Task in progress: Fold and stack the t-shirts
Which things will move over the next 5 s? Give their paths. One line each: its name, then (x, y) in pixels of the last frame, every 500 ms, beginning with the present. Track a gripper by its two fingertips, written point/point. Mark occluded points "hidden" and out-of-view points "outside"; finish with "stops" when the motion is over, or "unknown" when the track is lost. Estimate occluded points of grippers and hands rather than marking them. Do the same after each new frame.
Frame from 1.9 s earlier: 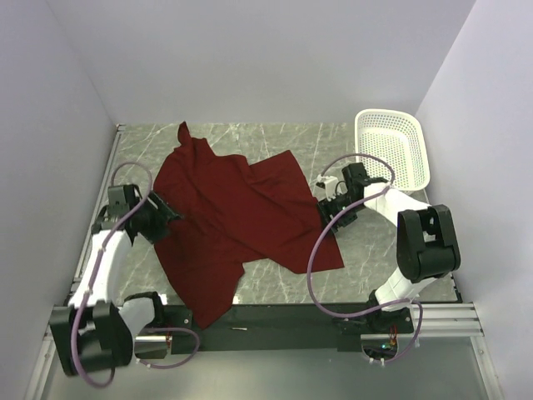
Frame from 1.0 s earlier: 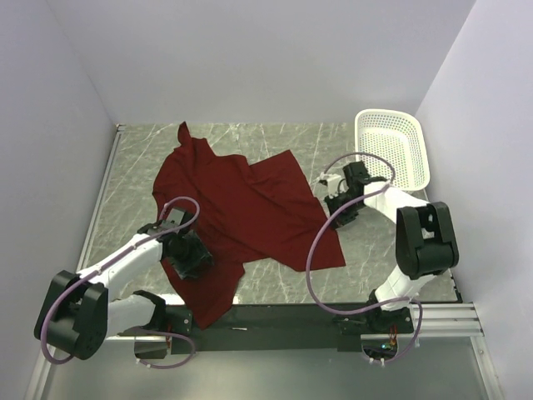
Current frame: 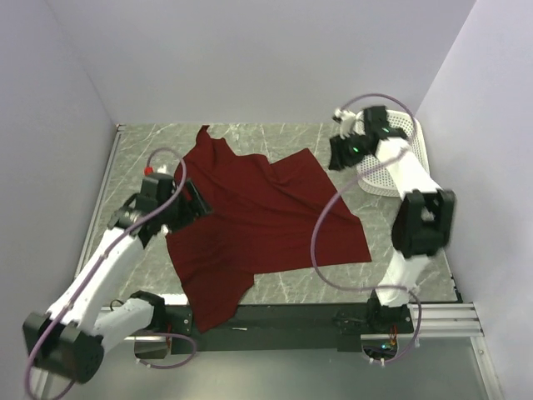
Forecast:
robot's left gripper: (191, 221)/(211, 210) (174, 209)/(193, 197) (178, 226)/(194, 215) (178, 227)/(193, 217) (173, 236)/(185, 225) (168, 236)/(181, 224) (165, 167)/(181, 157) (174, 128)/(188, 124) (188, 131)/(200, 128) (189, 124)/(197, 123) (195, 128)/(195, 128)
robot's right gripper: (328, 169)/(337, 165) (309, 157)/(322, 157) (310, 166)/(320, 166) (313, 169)/(313, 169) (335, 158)/(335, 158) (329, 158)/(339, 157) (296, 174)/(304, 164) (303, 197)/(308, 187) stops

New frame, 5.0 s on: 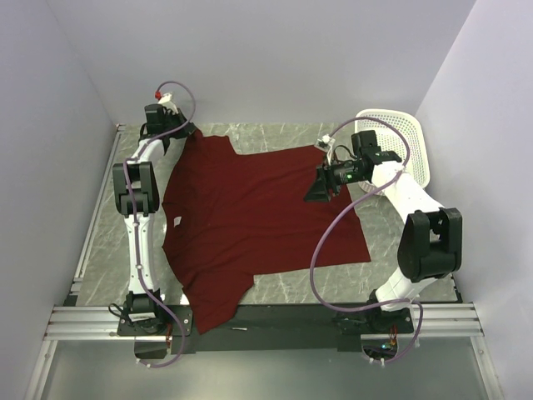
robot's left gripper: (196, 127)/(196, 127) (196, 121)/(196, 121) (197, 116)/(197, 116) (196, 116)/(196, 116) (197, 125)/(197, 125) (197, 125)/(197, 125) (193, 131)/(193, 131) (193, 134)/(193, 134) stops
robot's right gripper: (304, 198)/(309, 190) (312, 144)/(324, 142) (322, 145)/(333, 143) (327, 150)/(337, 149) (327, 150)/(336, 149) (331, 156)/(331, 156) (331, 164)/(331, 164) (326, 174)/(326, 174) (317, 184)/(324, 181) (326, 177)/(334, 176) (328, 185)/(337, 184)

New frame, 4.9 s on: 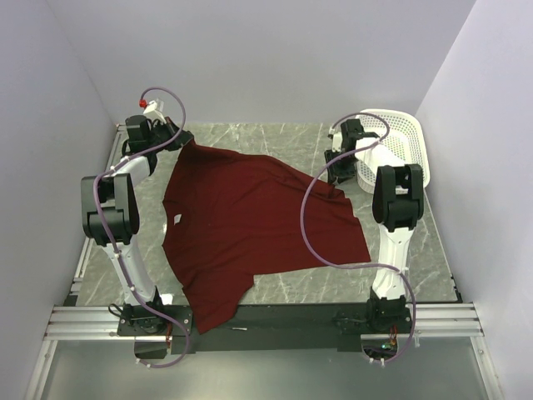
robot's left gripper: (192, 135)/(192, 135) (192, 134)/(192, 134) (192, 134)/(192, 134) (191, 134)/(191, 134) (191, 150)/(191, 150) (189, 163)/(193, 163) (185, 176)/(192, 175) (178, 181)/(186, 180) (180, 181)/(187, 180) (183, 183)/(188, 182) (186, 184)/(188, 184)
robot's right gripper: (328, 184)/(337, 183) (329, 187)/(330, 186) (327, 175)/(327, 175) (327, 161)/(327, 161) (323, 170)/(323, 170) stops

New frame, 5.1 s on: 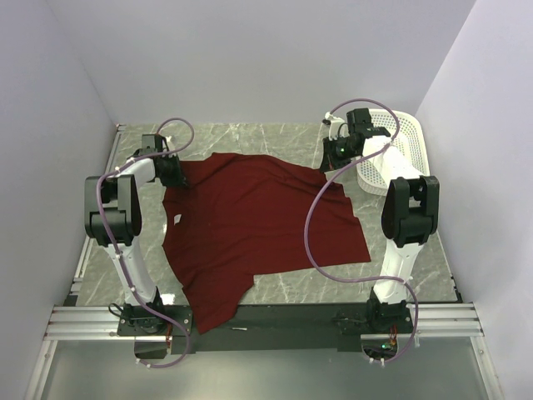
dark red t-shirt: (252, 224) (253, 223) (257, 200) (260, 122) (259, 126) (252, 181) (250, 208) stops
robot's left gripper: (186, 184)/(188, 184) (184, 176)/(184, 176) (164, 98)/(164, 98) (116, 29)/(116, 29) outside (85, 11)/(85, 11) (170, 97)/(170, 97) (182, 105)/(182, 105) (183, 120)/(183, 120) (182, 117)/(182, 117) (181, 122)/(181, 122)
robot's right gripper: (320, 171)/(320, 171) (321, 171)/(321, 171) (339, 101)/(339, 101) (403, 36)/(403, 36) (521, 33)/(521, 33) (408, 66)/(408, 66) (340, 131)/(340, 131) (331, 118)/(331, 118) (331, 132)/(331, 132) stops

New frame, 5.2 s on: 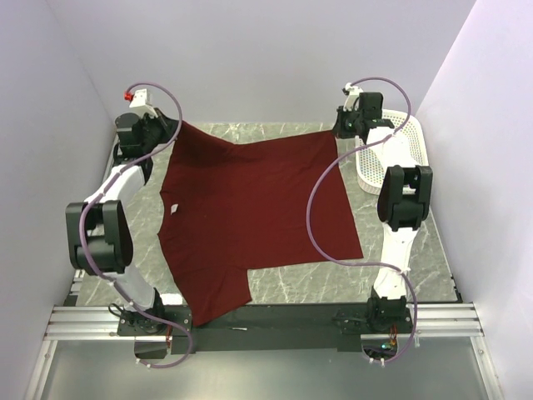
dark red t-shirt: (249, 212) (249, 213) (249, 214) (250, 215) (250, 217) (250, 218) (249, 221) (249, 222) (249, 224) stops
robot's left gripper: (179, 122)/(179, 122) (180, 131)/(180, 131) (179, 135)/(179, 135) (182, 141)/(182, 141) (182, 146)/(182, 146) (182, 150)/(182, 150) (183, 156)/(183, 156) (181, 156)/(181, 156) (180, 157)/(180, 157) stops
robot's right gripper: (332, 132)/(332, 132) (332, 133)/(332, 133) (332, 132)/(332, 132) (332, 135)/(332, 135) (332, 141)/(332, 141) (332, 145)/(332, 145) (333, 151)/(333, 151) (335, 153)/(335, 153) (341, 153)/(341, 153) (340, 157)/(340, 157) (340, 161)/(340, 161)

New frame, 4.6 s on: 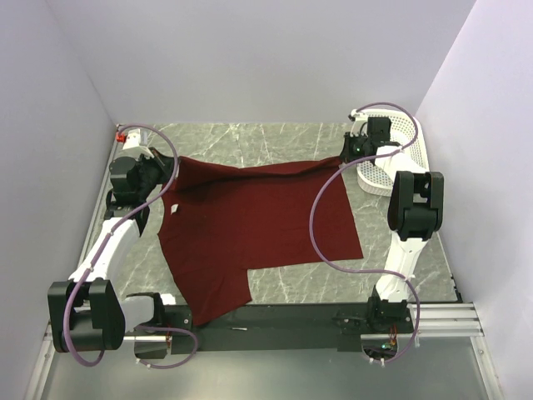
robot's left gripper: (178, 159)/(178, 159) (178, 160)/(178, 160) (176, 161)/(176, 161) (175, 160)/(175, 160) (178, 164)/(178, 164) (181, 177)/(181, 177) (171, 193)/(187, 188) (184, 200)/(197, 194) (203, 197)/(214, 193) (205, 201)/(217, 197) (210, 204)/(218, 202)
robot's right gripper: (340, 158)/(340, 158) (340, 161)/(340, 161) (340, 161)/(340, 161) (339, 163)/(340, 163) (332, 162)/(342, 160) (331, 156)/(341, 154) (331, 158)/(341, 155) (325, 164)/(334, 161) (318, 188)/(326, 185) stops

